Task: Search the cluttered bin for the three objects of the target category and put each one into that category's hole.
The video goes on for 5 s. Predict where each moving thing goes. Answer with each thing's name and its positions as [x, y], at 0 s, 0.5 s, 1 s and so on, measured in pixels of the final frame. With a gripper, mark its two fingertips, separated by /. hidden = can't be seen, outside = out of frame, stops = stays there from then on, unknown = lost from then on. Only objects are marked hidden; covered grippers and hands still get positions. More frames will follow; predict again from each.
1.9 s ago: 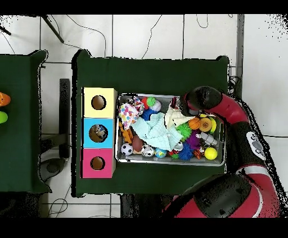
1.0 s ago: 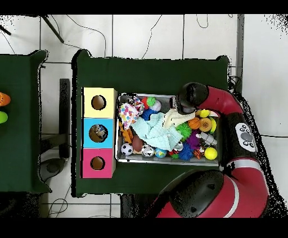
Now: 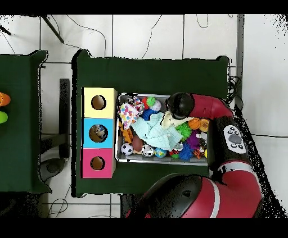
cream cloth: [175, 118] [174, 119] [175, 120] [176, 121] [178, 124] [180, 128] [176, 131] [170, 134] [164, 136] [163, 137] [163, 138]
light blue cloth: [157, 132] [157, 132] [157, 132] [157, 132] [157, 132] [155, 131] [151, 131] [148, 131] [144, 130] stops
polka-dot cloth: hidden [182, 106] [183, 107] [185, 109] [190, 113] [192, 119] [190, 124] [183, 126] [176, 125] stops
small orange basketball: [194, 123] hidden hidden hidden [200, 129] [202, 130] [202, 131] [195, 127] [176, 121] [168, 115] [171, 111]
gripper: [177, 104]/[177, 104] [177, 104]/[177, 104] [177, 105]/[177, 105] [180, 106]/[180, 106] [186, 116]/[186, 116] [187, 123]/[187, 123] [177, 128]/[177, 128] [171, 131]/[171, 131] [162, 133]/[162, 133] [161, 134]/[161, 134] [164, 135]/[164, 135]

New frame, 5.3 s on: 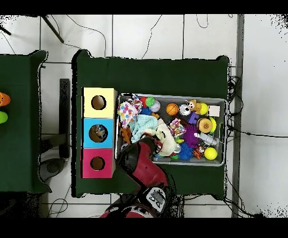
cream cloth: [163, 139] [160, 141] [155, 141] [160, 139] [163, 139] [161, 140] [160, 140] [159, 139] [160, 136] [166, 136] [186, 137]
light blue cloth: [142, 130] [140, 131] [140, 132] [141, 134] [141, 135] [140, 135] [139, 136] [137, 136] [138, 137] [139, 137] [140, 137]
polka-dot cloth: [177, 127] [176, 121] [177, 120] [178, 119] [178, 119] [178, 119] [178, 119] [179, 119] [180, 119] [187, 120] [212, 128]
green spiky ball with eyes: hidden [173, 134] [172, 133] [174, 132] [175, 132] [175, 132] [175, 132] [175, 132] [176, 133] [180, 133] [196, 130]
wooden cube: [160, 124] [160, 124] [161, 125] [161, 125] [161, 125] [161, 124] [162, 122] [162, 121] hidden hidden [174, 121]
gripper: [159, 137]/[159, 137] [150, 138]/[150, 138] [156, 135]/[156, 135] [163, 133]/[163, 133] [162, 135]/[162, 135] [162, 130]/[162, 130] [156, 127]/[156, 127] [152, 130]/[152, 130] [155, 129]/[155, 129] [189, 132]/[189, 132] [211, 133]/[211, 133]

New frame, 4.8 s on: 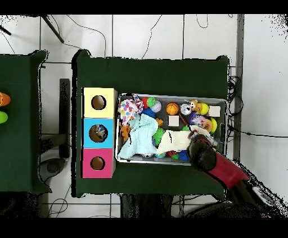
cream cloth: [180, 140] [192, 133] [191, 133] [190, 134] [194, 134] [196, 135] [191, 136] [185, 136] [185, 135] [183, 133] [183, 134]
polka-dot cloth: [202, 123] [222, 132] [223, 132] [222, 133] [219, 134] [218, 134] [217, 135] stops
green spiky ball with eyes: [187, 132] [204, 128] [202, 128] [196, 126] [195, 126] [195, 126] [194, 126] stops
gripper: [197, 134]/[197, 134] [212, 134]/[212, 134] [209, 131]/[209, 131] [208, 134]/[208, 134] [224, 144]/[224, 144] [223, 149]/[223, 149] [196, 145]/[196, 145] [191, 146]/[191, 146] [195, 146]/[195, 146] [177, 140]/[177, 140] [168, 138]/[168, 138]

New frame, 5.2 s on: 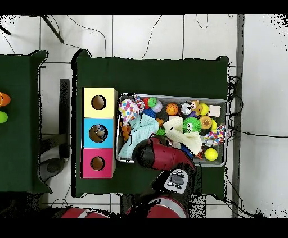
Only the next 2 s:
gripper: [168, 137]/[168, 137] [164, 140]/[164, 140] [152, 132]/[152, 132] [153, 124]/[153, 124] [167, 117]/[167, 117]

